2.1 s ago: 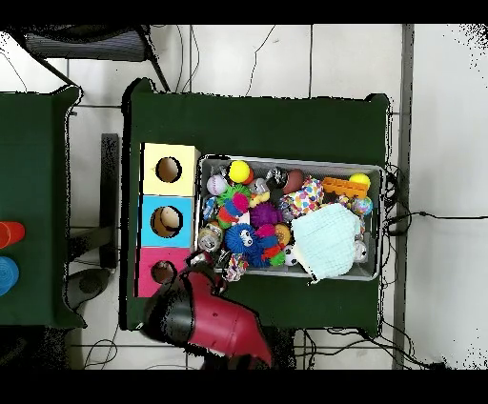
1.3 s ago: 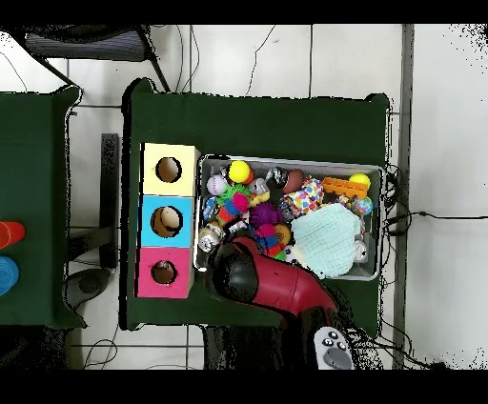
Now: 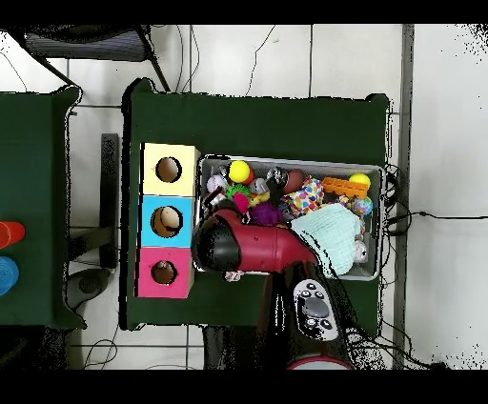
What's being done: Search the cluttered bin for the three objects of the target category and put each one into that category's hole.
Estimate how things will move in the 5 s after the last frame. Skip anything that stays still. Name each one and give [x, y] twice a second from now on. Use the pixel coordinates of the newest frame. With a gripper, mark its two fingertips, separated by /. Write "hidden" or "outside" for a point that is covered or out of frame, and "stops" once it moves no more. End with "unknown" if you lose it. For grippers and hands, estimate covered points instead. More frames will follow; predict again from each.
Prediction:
small silver can: [259, 187] [259, 187] [259, 187] [259, 187] [258, 187] [255, 187] hidden hidden [318, 181] [318, 177] [315, 178]
gripper: [226, 189]/[237, 199] [253, 182]/[263, 193] [264, 186]/[273, 197] [263, 182]/[272, 193] [265, 184]/[268, 188] [261, 183]/[264, 187] [275, 178]/[278, 182] [300, 181]/[303, 185] [307, 178]/[316, 190] [306, 177]/[316, 189] [293, 186]/[302, 198]

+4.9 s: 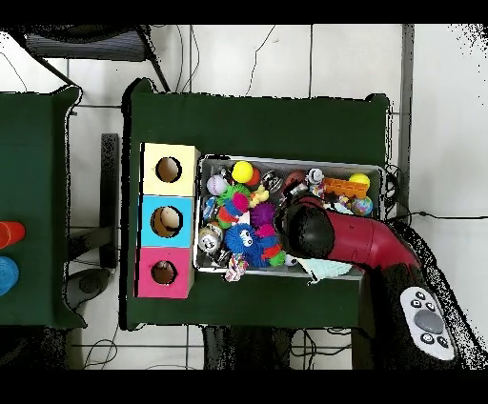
small yellow plush toy: [259, 196] [259, 196] [259, 196] [259, 196] [259, 196] [259, 195] [257, 192] [256, 186] [259, 178] [260, 175] [238, 185]
gripper: [298, 184]/[307, 196] [280, 188]/[289, 200] [264, 188]/[273, 198] [257, 192]/[265, 202] [253, 191]/[261, 201] [252, 188]/[260, 198] [252, 187]/[255, 192] [252, 187]/[253, 187] [258, 178]/[258, 178] [260, 179]/[260, 179] [234, 191]/[234, 191]

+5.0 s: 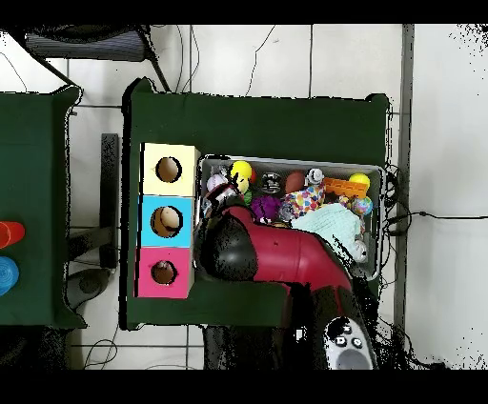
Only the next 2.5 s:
small yellow plush toy: [241, 184] [210, 201] [200, 209] [197, 224] [177, 258] [185, 264]
gripper: [238, 189]/[238, 189] [205, 206]/[205, 206] [196, 217]/[196, 217] [194, 230]/[194, 230] [175, 262]/[175, 262] [183, 269]/[183, 269]

